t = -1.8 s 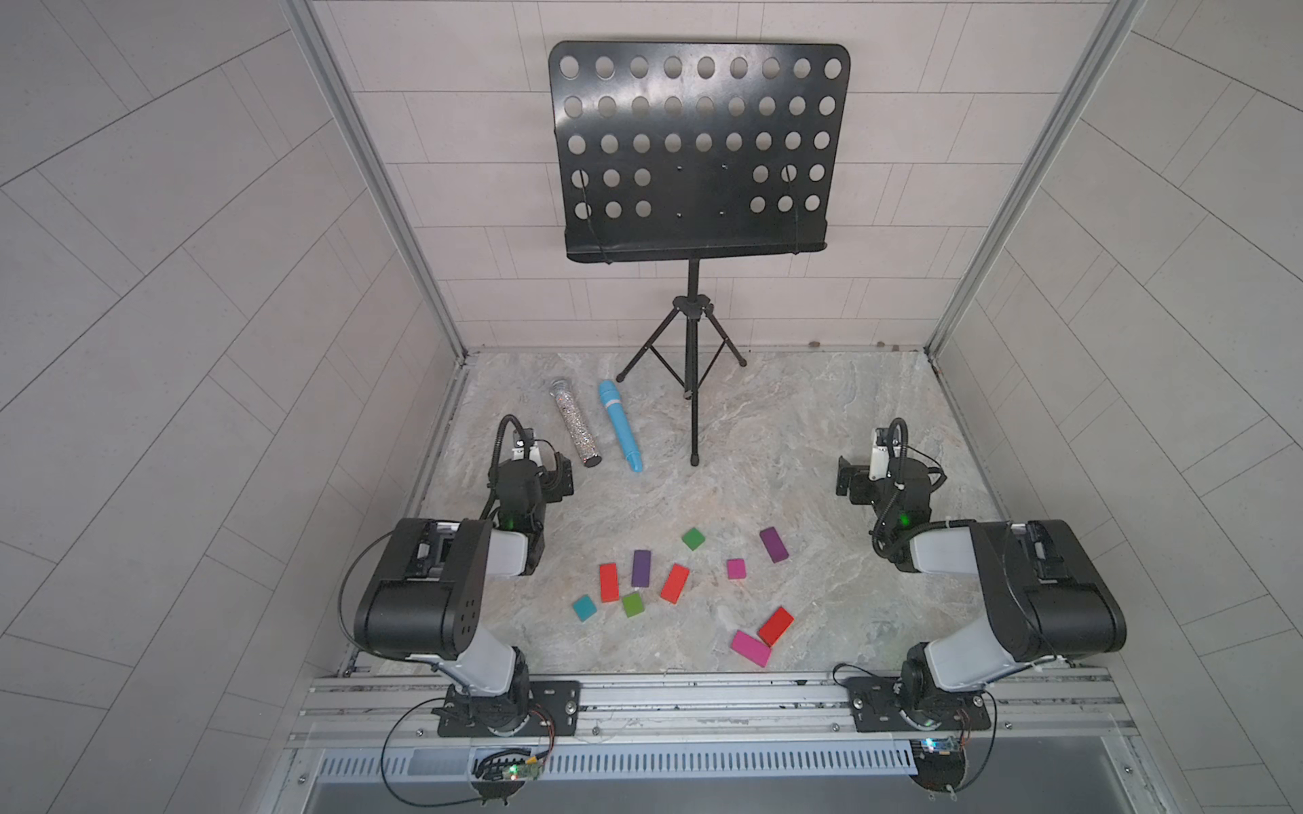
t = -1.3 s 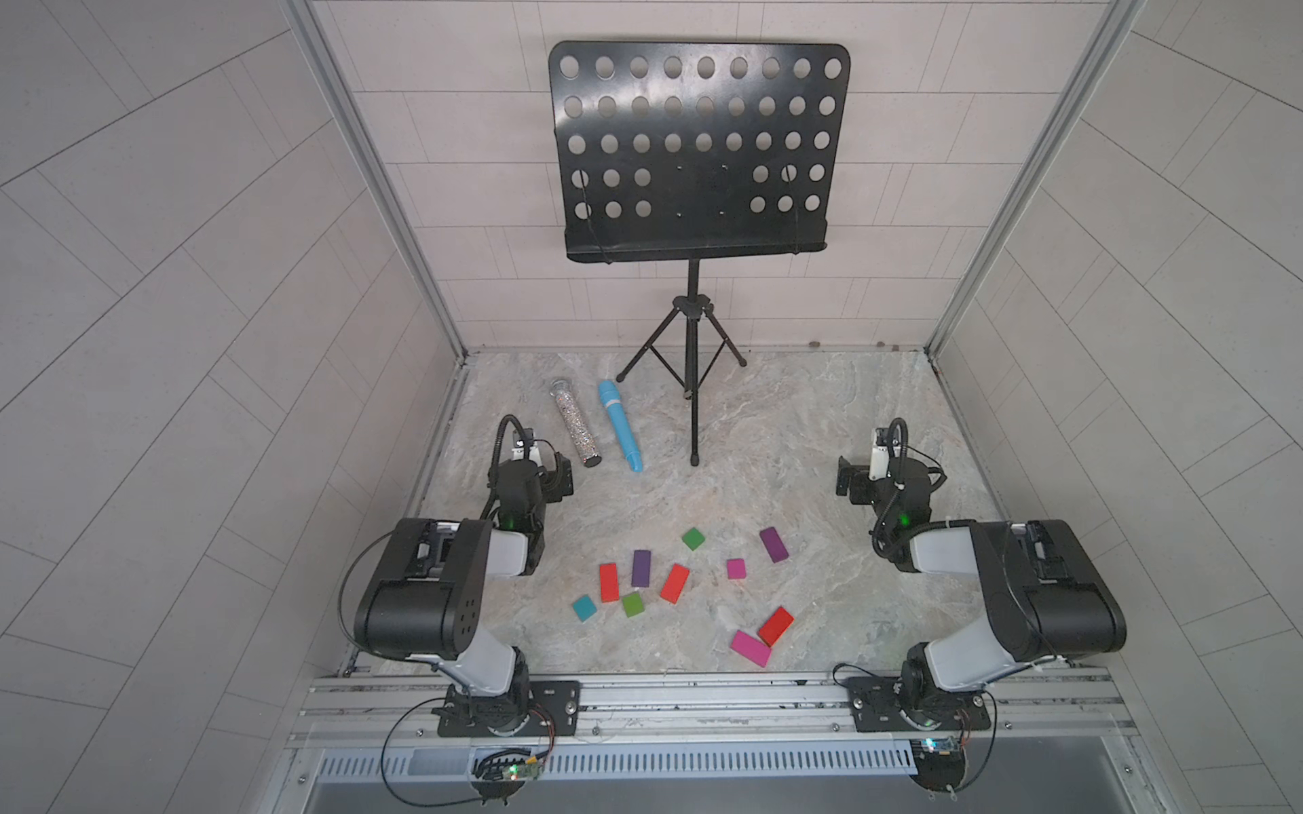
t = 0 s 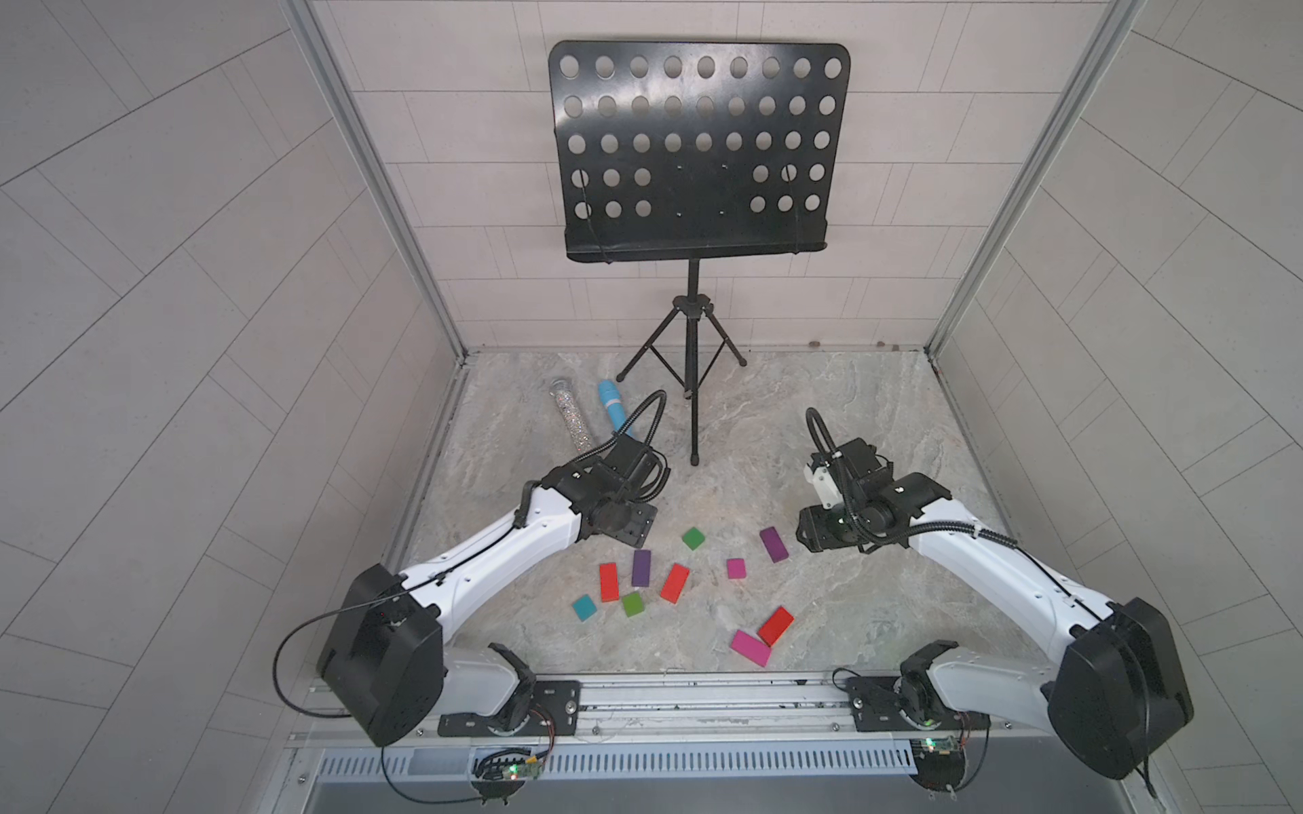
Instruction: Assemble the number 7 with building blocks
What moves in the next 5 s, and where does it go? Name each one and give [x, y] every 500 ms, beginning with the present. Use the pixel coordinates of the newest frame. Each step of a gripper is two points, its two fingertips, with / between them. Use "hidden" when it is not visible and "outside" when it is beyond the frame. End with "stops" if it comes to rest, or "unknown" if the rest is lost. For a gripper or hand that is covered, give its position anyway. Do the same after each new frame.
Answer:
small green cube: [692, 537] [692, 537] hidden hidden hidden hidden hidden [731, 507] stops
left gripper: [621, 535]/[643, 543] [647, 551]/[670, 562] [678, 549]/[702, 543] [684, 545]/[704, 539] [699, 522]/[719, 521] [713, 500]/[733, 502] [720, 497]/[741, 499] [720, 504]/[744, 504] [699, 496]/[726, 495] [651, 479]/[677, 474] [640, 475]/[666, 468]
right gripper: [798, 531]/[812, 549] [790, 531]/[804, 549] [790, 529]/[802, 547] [790, 531]/[802, 549] [795, 524]/[806, 543] [800, 518]/[811, 536] [800, 520]/[811, 538] [798, 528]/[810, 544] [788, 530]/[802, 547] [769, 533]/[785, 553] [766, 536]/[780, 555]

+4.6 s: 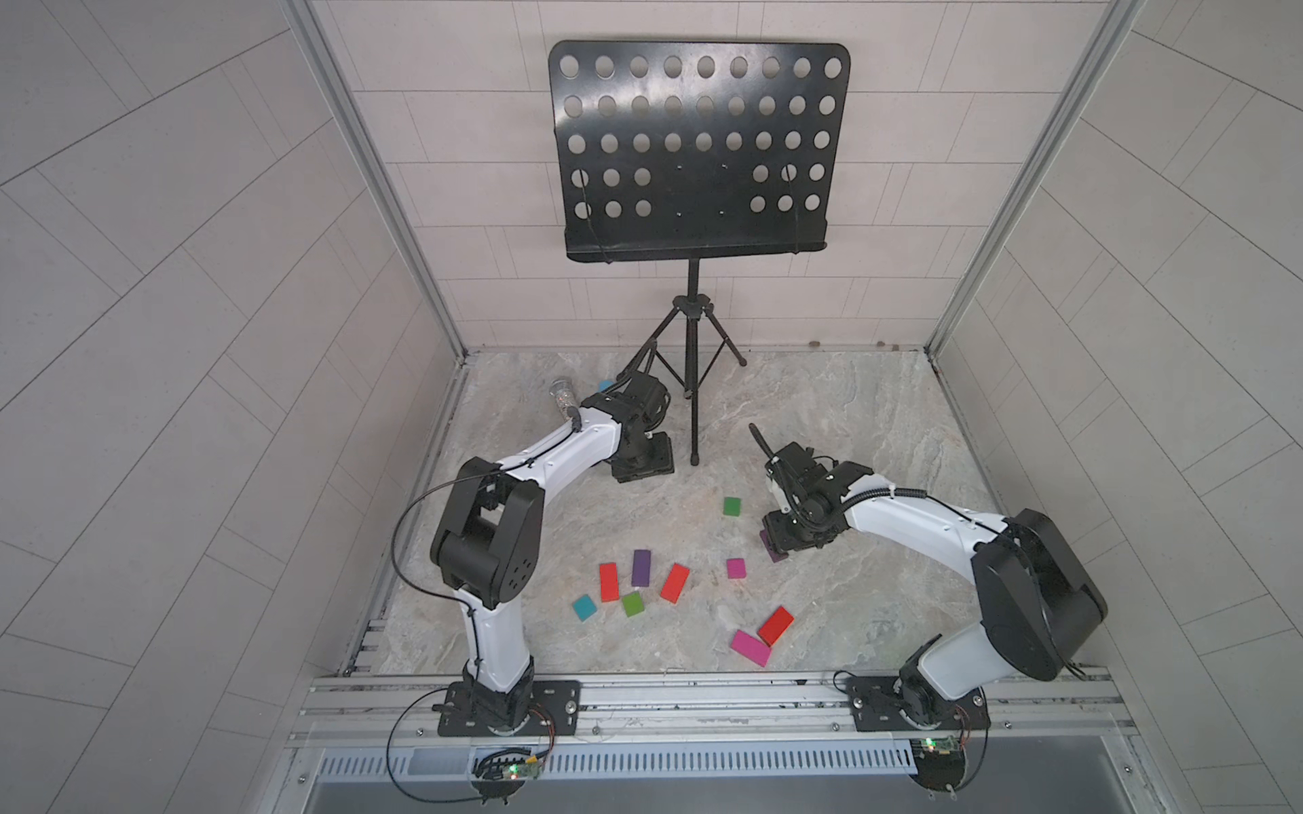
purple rectangular block: [774, 543] hidden hidden hidden hidden [798, 505] [796, 505] [795, 506] stops
left gripper: [641, 476]/[668, 470] [639, 474]/[666, 468] [637, 474]/[664, 468] [638, 474]/[664, 468] [639, 474]/[665, 468] [641, 475]/[667, 469] [648, 480]/[675, 475] [656, 485]/[682, 480] [662, 489]/[689, 485] stops
right gripper: [766, 533]/[782, 554] [766, 537]/[780, 556] [766, 539]/[780, 556] [774, 525]/[789, 541] [783, 510]/[799, 526] [790, 498]/[806, 515] [789, 497]/[804, 517] [788, 496]/[802, 519] stops

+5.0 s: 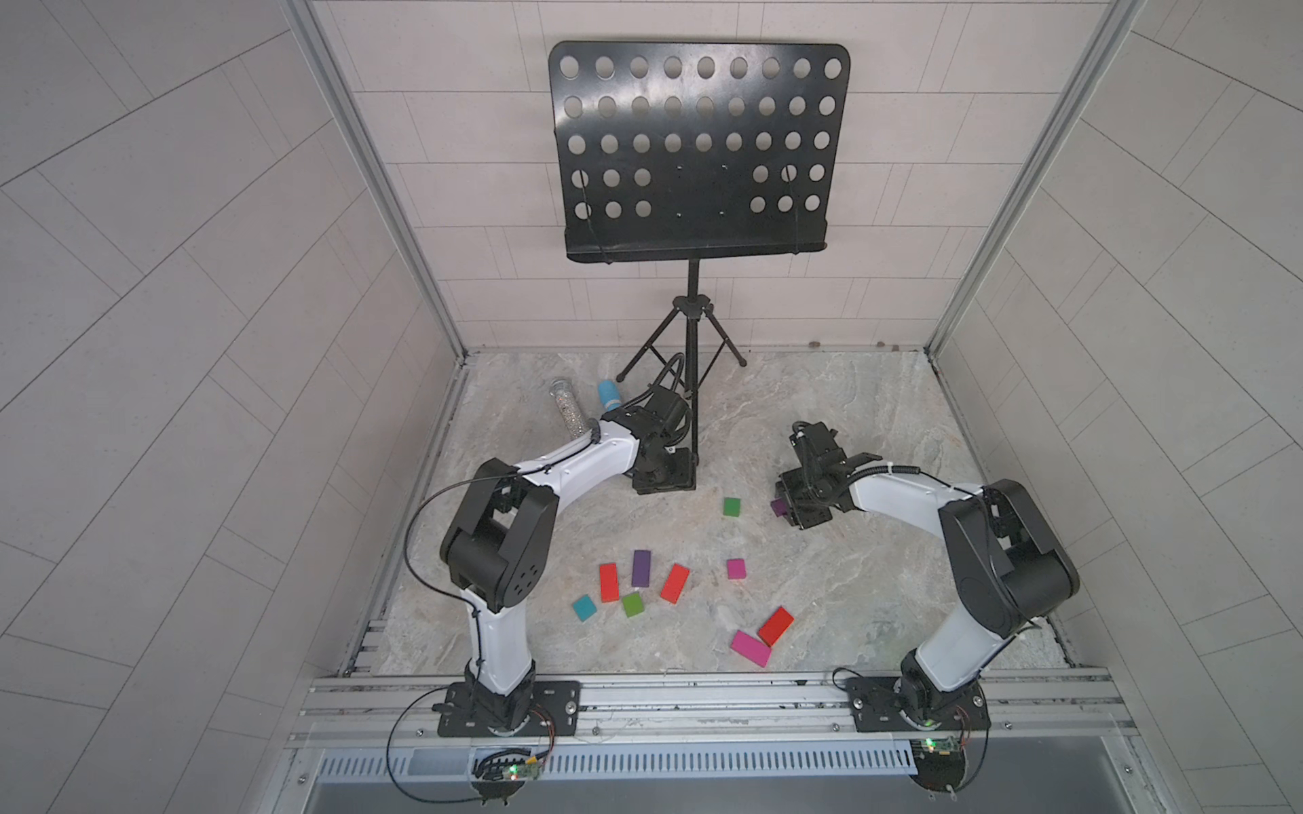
left gripper: [666, 488]/[692, 486] [666, 487]/[692, 485] [670, 480]/[696, 478] [673, 476]/[700, 474] [679, 483]/[704, 480] [690, 498]/[712, 494] [700, 502]/[723, 498] [706, 504]/[727, 499] stops
right gripper: [780, 490]/[794, 521] [781, 485]/[797, 524] [786, 466]/[803, 499] [793, 453]/[809, 476] [801, 469]/[813, 488] [795, 489]/[809, 501] [792, 490]/[807, 502] [789, 494]/[803, 505] [786, 497]/[799, 508] [783, 501]/[795, 511] [777, 503]/[789, 513]

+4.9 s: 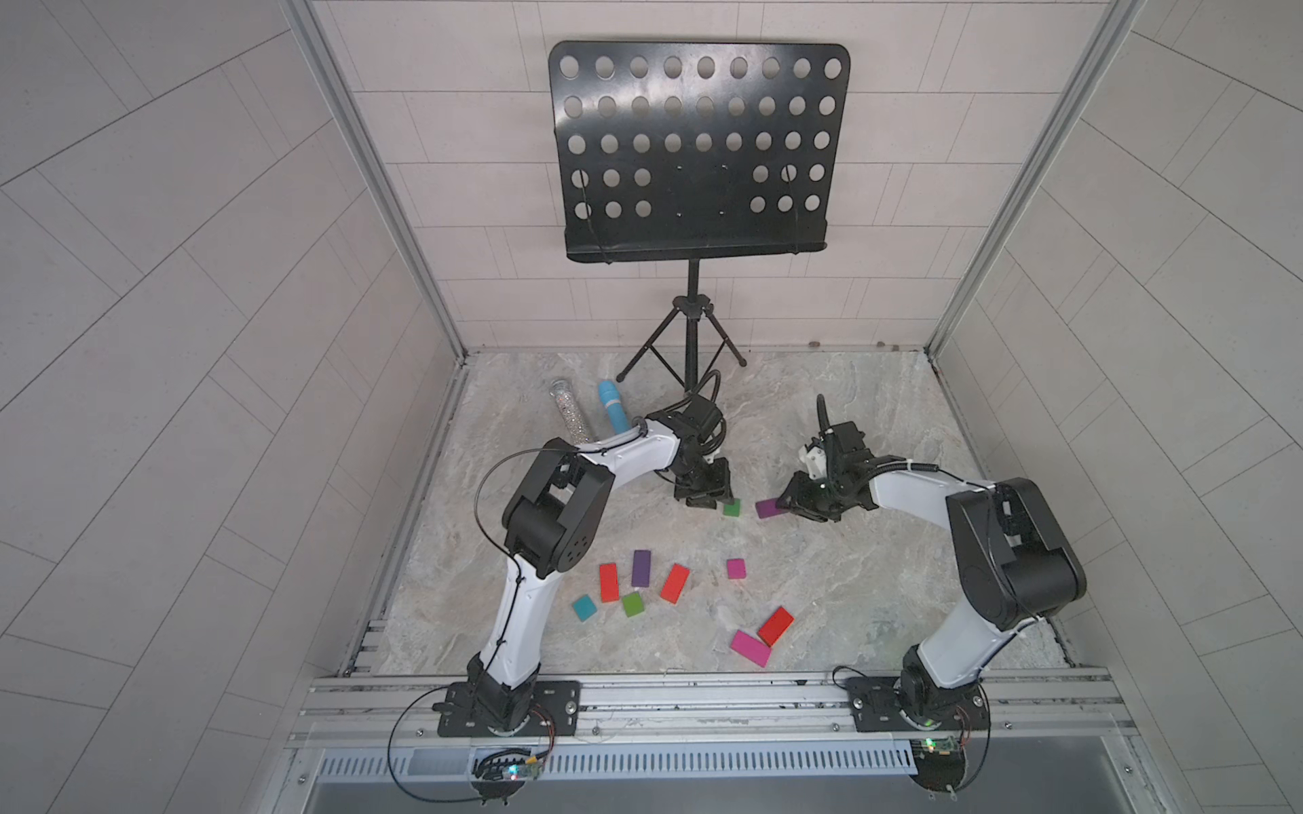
left gripper: [713, 507]/[731, 499] [717, 511]/[735, 503] [719, 511]/[737, 503] [720, 511]/[738, 503] [722, 510]/[739, 502] [723, 509]/[739, 501] [722, 509]/[742, 500] [711, 507]/[735, 500] [686, 503]/[711, 503] [665, 510]/[689, 515] [652, 527]/[676, 533]
right gripper: [778, 503]/[790, 513] [774, 503]/[786, 513] [770, 503]/[782, 513] [767, 503]/[779, 513] [765, 503]/[777, 513] [763, 503]/[776, 513] [760, 501]/[777, 513] [763, 517]/[788, 532] [784, 563]/[812, 580] [789, 595]/[820, 615] [771, 604]/[804, 626]

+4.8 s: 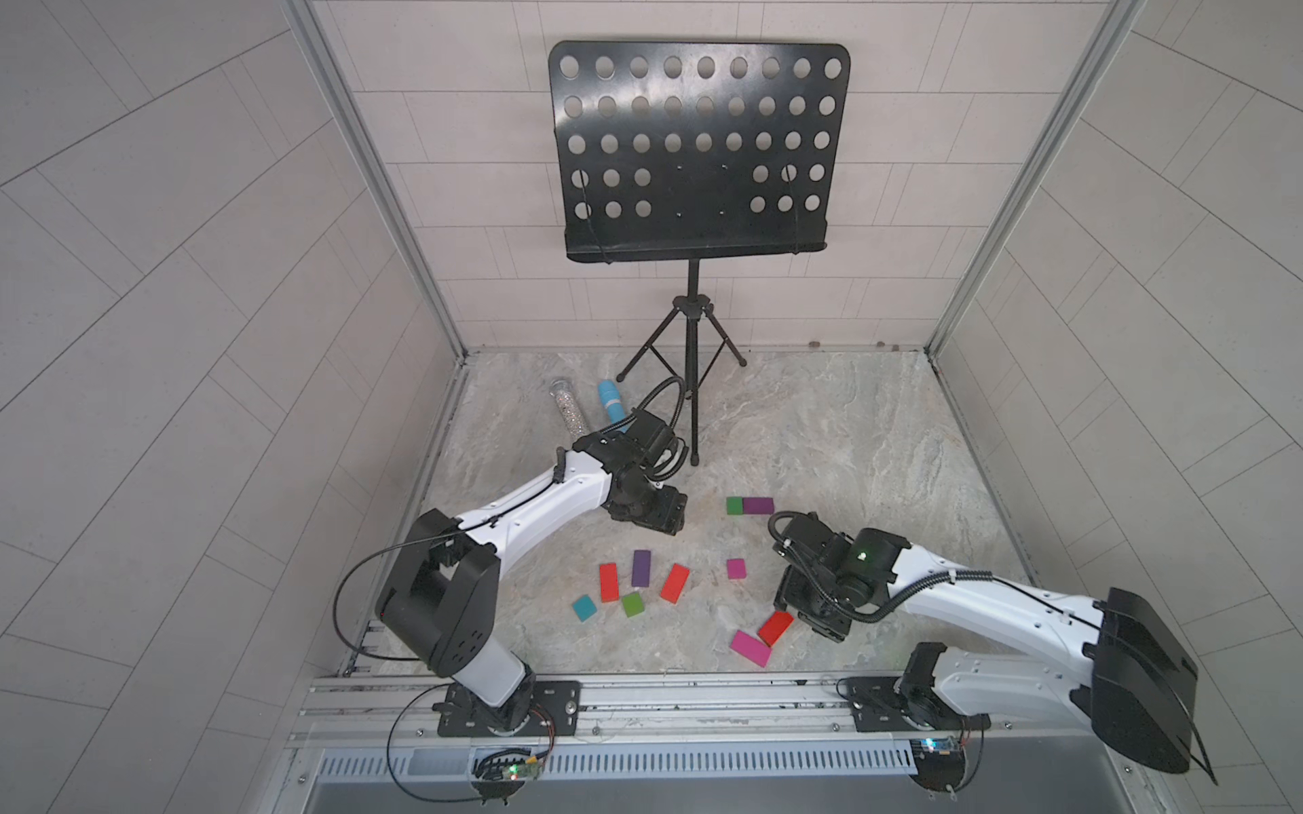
red rectangular block: [776, 625] [776, 625] [779, 619] [783, 614] [789, 580] [796, 539] [797, 514] stops
right gripper: [778, 602]/[810, 625] [761, 606]/[794, 629] [765, 605]/[796, 624] [769, 603]/[798, 620] [776, 572]/[803, 583] [783, 534]/[809, 538] [785, 509]/[809, 509] stops

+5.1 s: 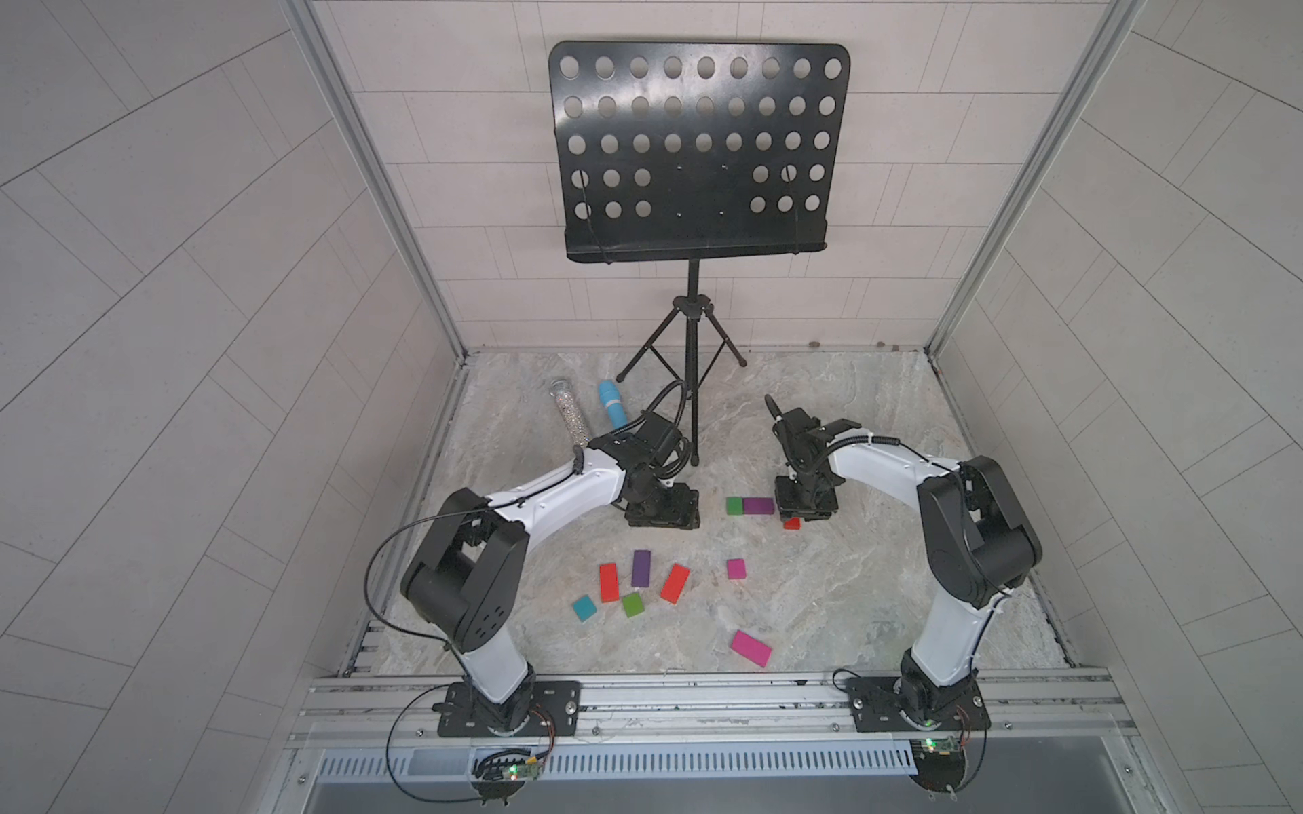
left gripper: [672, 527]/[696, 525] [672, 527]/[696, 525] [672, 527]/[696, 525] [672, 527]/[696, 525] [672, 527]/[696, 525] [672, 527]/[696, 525] [672, 527]/[697, 525] [676, 525]/[700, 523] [693, 514]/[718, 508] [708, 513]/[728, 507] [714, 514]/[734, 507]

